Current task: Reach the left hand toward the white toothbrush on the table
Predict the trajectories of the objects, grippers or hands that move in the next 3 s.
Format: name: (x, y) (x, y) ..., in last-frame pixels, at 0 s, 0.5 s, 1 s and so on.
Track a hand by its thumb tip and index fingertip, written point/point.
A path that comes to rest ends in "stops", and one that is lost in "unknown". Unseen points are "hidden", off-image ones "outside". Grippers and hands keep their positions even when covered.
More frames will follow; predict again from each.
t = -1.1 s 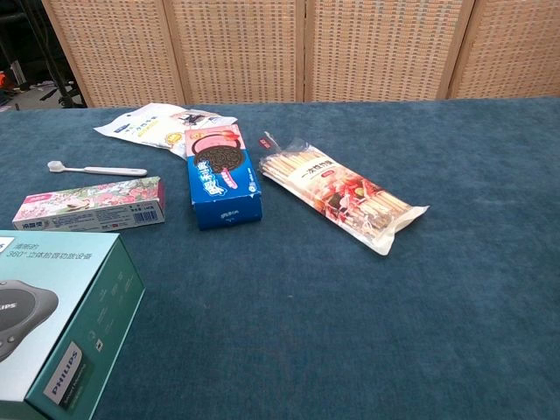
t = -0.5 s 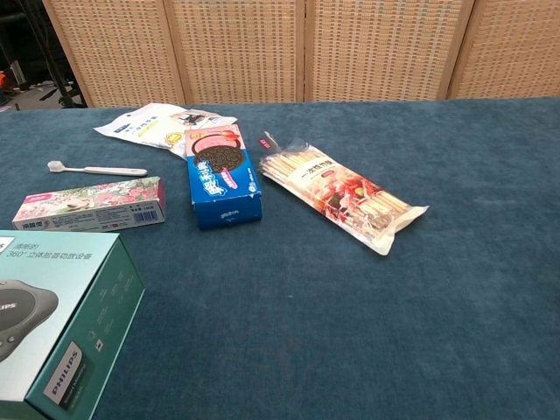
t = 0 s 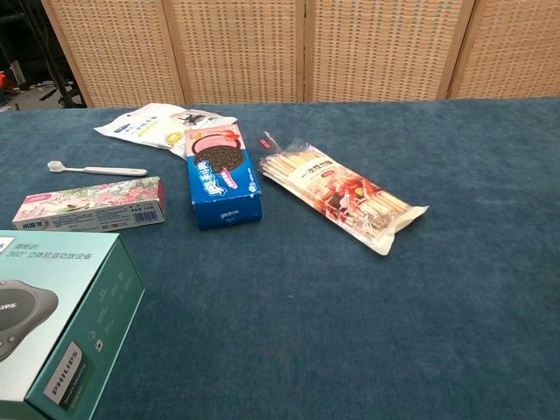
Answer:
left robot hand: outside outside outside outside (0, 142)/(24, 120) (1, 165)/(38, 142) (4, 177)/(45, 150)

